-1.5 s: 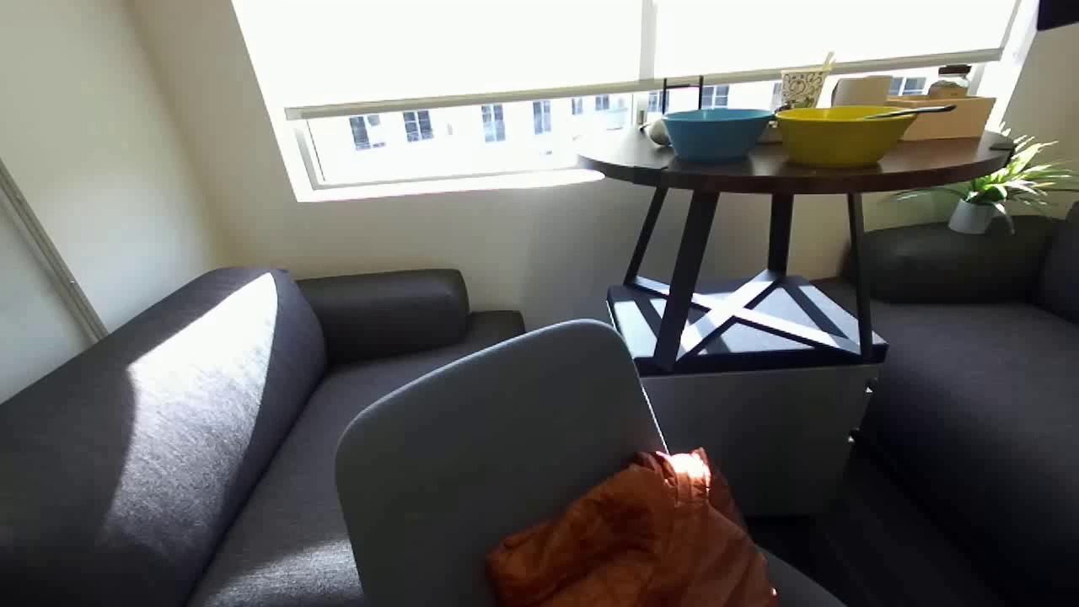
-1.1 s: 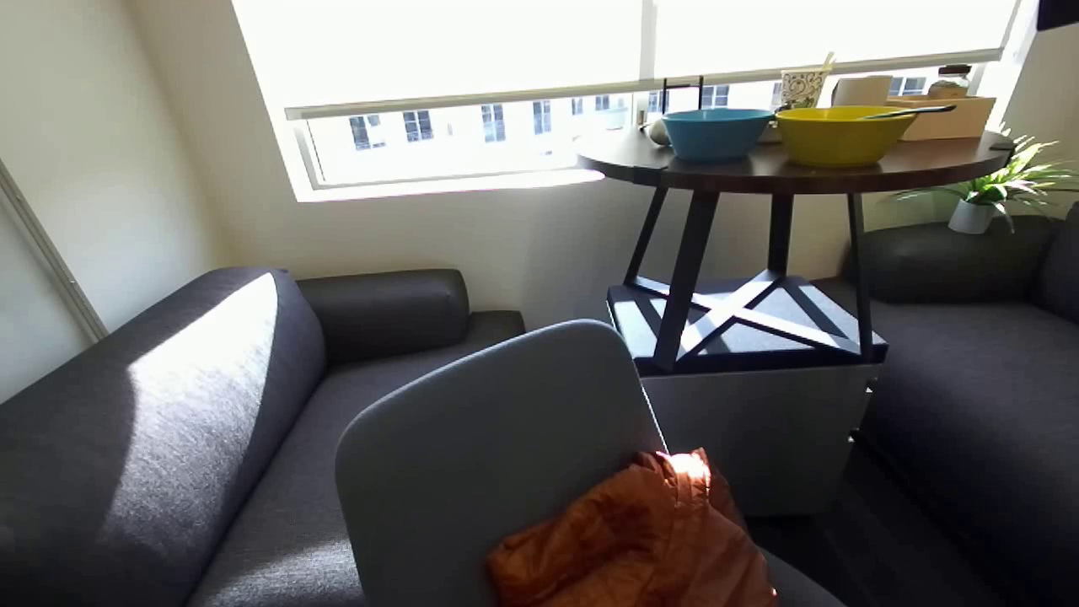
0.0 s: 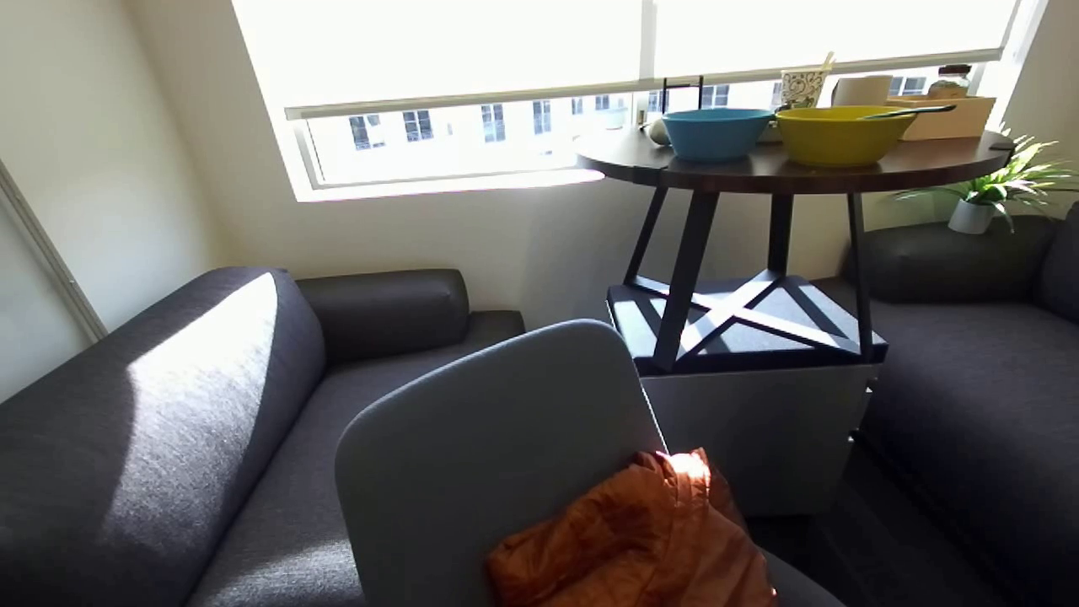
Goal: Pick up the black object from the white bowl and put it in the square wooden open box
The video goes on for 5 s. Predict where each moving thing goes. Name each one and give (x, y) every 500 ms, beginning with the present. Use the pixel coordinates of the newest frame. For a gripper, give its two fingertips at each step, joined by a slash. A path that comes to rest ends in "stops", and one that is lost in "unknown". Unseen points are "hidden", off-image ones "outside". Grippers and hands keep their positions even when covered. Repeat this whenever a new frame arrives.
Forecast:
black scoop: (774, 121) (774, 121) (774, 121) (774, 121) (774, 121) (774, 121) (774, 121) (774, 121) (774, 121) (774, 103) (797, 51)
gripper: outside outside outside outside (882, 19)/(817, 29) (845, 44)/(787, 51) (809, 100)/(759, 99) (795, 112)/(758, 111) (788, 119)/(768, 118) (780, 105)/(774, 105) (787, 50)/(781, 50)

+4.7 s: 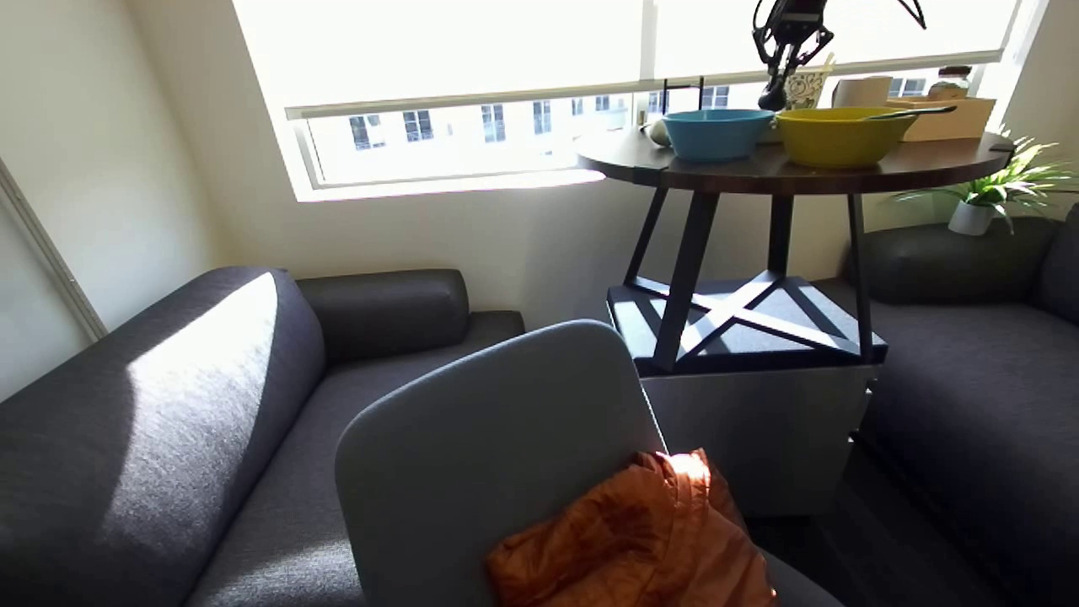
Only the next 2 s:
black scoop: (774, 93) (818, 14) (877, 22) (931, 36) (911, 43)
gripper: (778, 90)/(772, 90) (823, 5)/(816, 4) (937, 5)/(929, 3) (937, 30)/(930, 28) (914, 38)/(906, 37)

